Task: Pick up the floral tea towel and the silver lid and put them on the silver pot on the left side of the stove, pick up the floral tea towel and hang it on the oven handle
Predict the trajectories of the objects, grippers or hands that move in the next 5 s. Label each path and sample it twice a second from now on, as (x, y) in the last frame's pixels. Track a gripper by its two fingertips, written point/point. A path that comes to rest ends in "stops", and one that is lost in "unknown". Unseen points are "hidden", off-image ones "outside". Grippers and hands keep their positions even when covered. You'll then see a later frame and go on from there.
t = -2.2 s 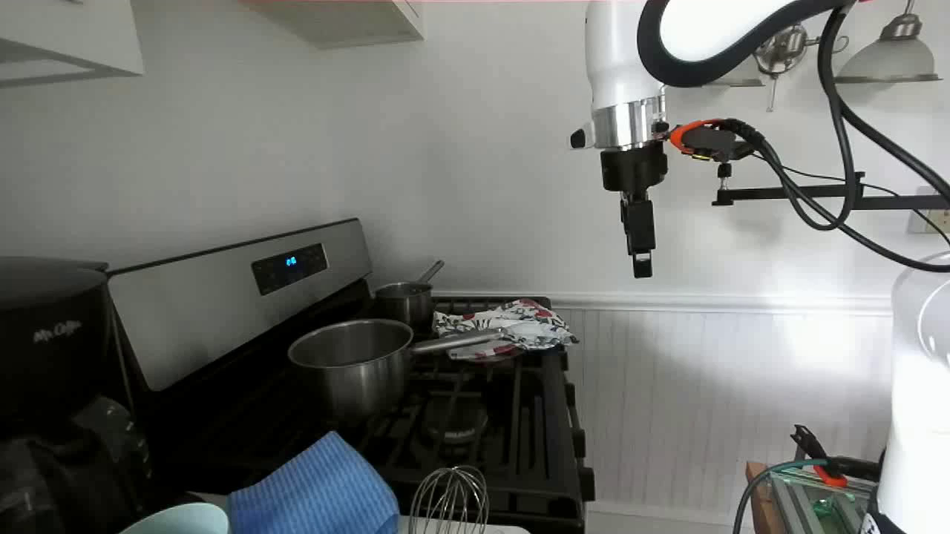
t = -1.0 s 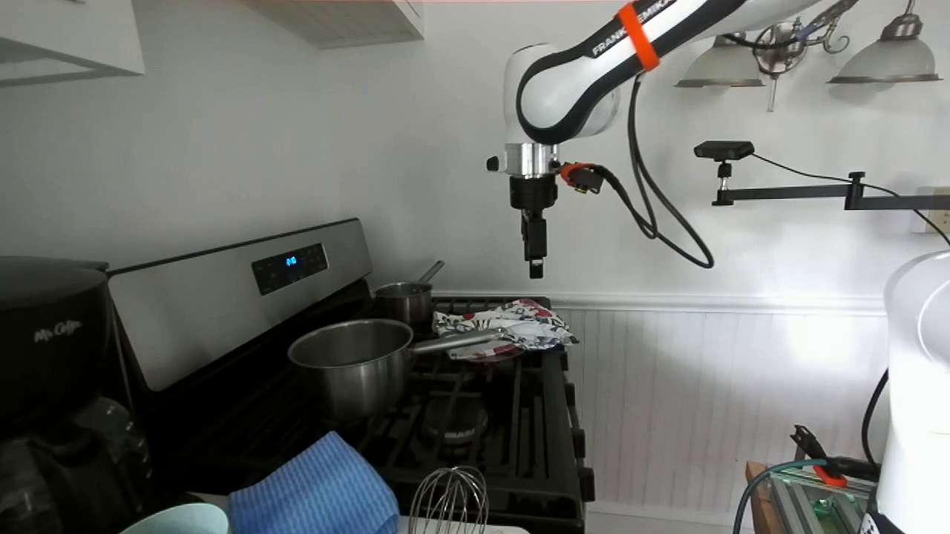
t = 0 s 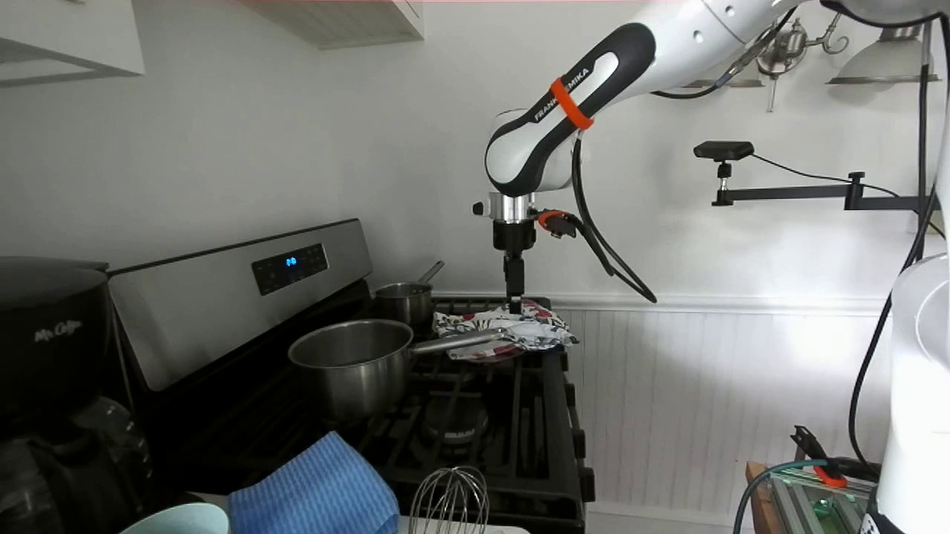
floral tea towel: (503, 329) (503, 329) (503, 329) (502, 331) (502, 330) (499, 323) (494, 308) (488, 293) (469, 280) (452, 276) (448, 279)
silver lid: (484, 347) (484, 347) (484, 347) (484, 347) (484, 346) (482, 337) (478, 319) (472, 301) (454, 288) (439, 285) (435, 288)
gripper: (514, 296)/(517, 311) (492, 310)/(496, 324) (482, 325)/(486, 339) (479, 334)/(482, 343) (479, 336)/(480, 339) (483, 331)/(483, 333) (478, 313)/(479, 316) (468, 288)/(468, 290) (437, 268)/(438, 271) (432, 271)/(433, 274) (429, 274)/(431, 276)

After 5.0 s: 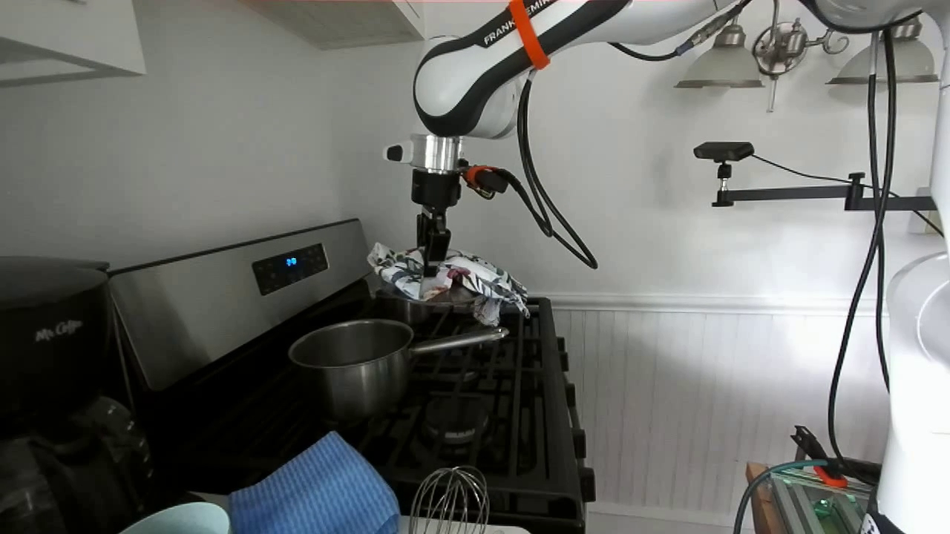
floral tea towel: (448, 279) (300, 297) (153, 316) (148, 324) (239, 324) (330, 325) (360, 325) stops
silver lid: (435, 288) (287, 310) (139, 332) (136, 341) (229, 340) (322, 340) (351, 339) stops
gripper: (429, 274)/(431, 276) (397, 289)/(399, 292) (371, 308)/(373, 312) (354, 313)/(357, 317) (345, 322)/(348, 326) (346, 325)/(349, 328) (352, 320)/(355, 323) (347, 325)/(349, 328) stops

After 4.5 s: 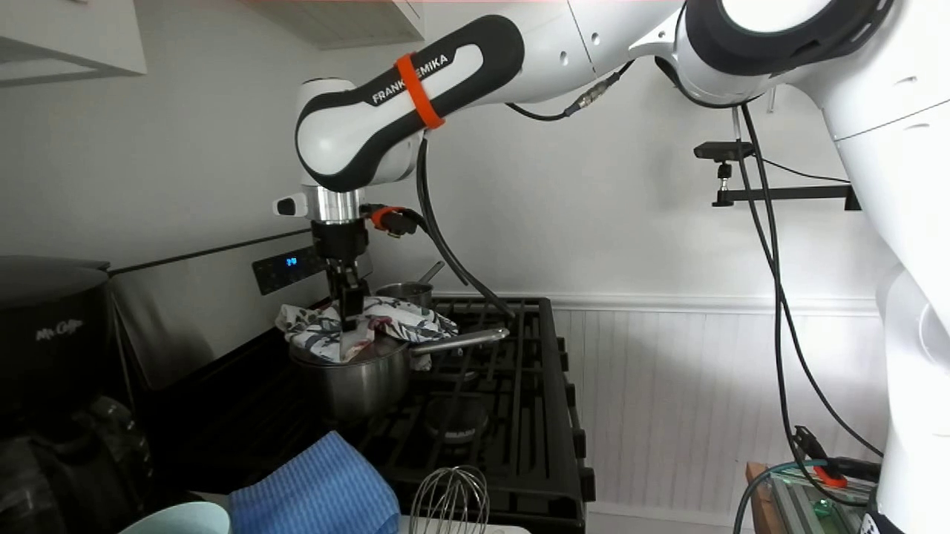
gripper: (349, 327)/(351, 330) (349, 328)/(351, 331) (344, 320)/(351, 332) (336, 301)/(347, 320) (340, 309)/(345, 317) (342, 296)/(347, 305) (345, 295)/(349, 301) (347, 294)/(353, 303) (349, 295)/(355, 305) (357, 303)/(357, 304) (372, 279)/(372, 280)

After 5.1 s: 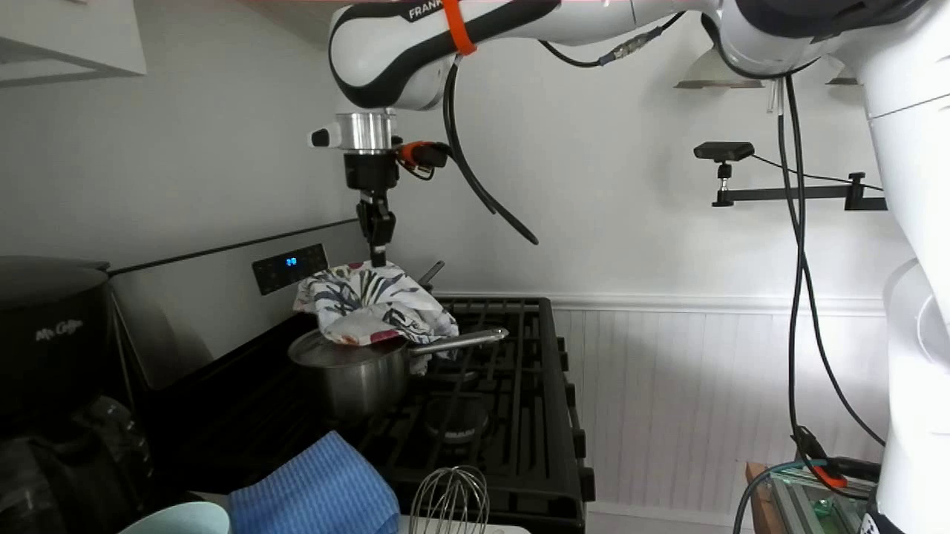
floral tea towel: (374, 307) (434, 253) (489, 254) (543, 262) (582, 297) (604, 332) (609, 357) (611, 370) (609, 389) (605, 414) (601, 431)
gripper: (381, 263)/(381, 263) (436, 203)/(436, 204) (492, 186)/(493, 186) (540, 210)/(541, 210) (592, 241)/(592, 241) (608, 283)/(608, 283) (614, 314)/(614, 315) (614, 318)/(615, 318) (617, 333)/(617, 333) (610, 367)/(610, 367) (598, 392)/(598, 392)

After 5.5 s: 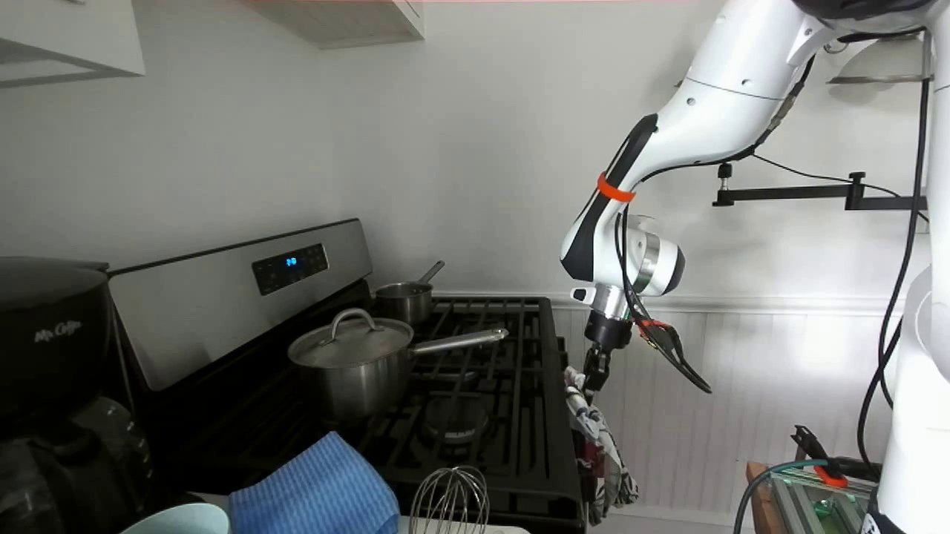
floral tea towel: (597, 449) (595, 462) (595, 467) stops
gripper: (585, 405)/(585, 405) (584, 421)/(584, 421) (573, 435)/(573, 435) (571, 447)/(572, 447) (571, 447)/(571, 447) (571, 446)/(572, 447) (571, 446)/(571, 446) (570, 443)/(575, 453) (573, 426)/(576, 432) (580, 402)/(580, 402) (586, 394)/(587, 397)

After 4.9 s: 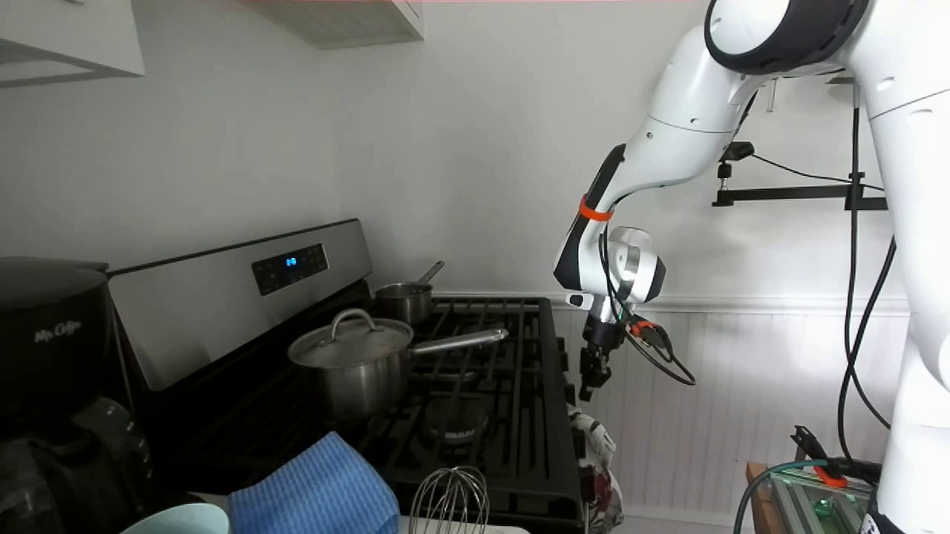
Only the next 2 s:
gripper: (585, 399)/(585, 400) (589, 378)/(594, 387) (601, 343)/(612, 353) (627, 298)/(642, 305) (644, 268)/(664, 271)

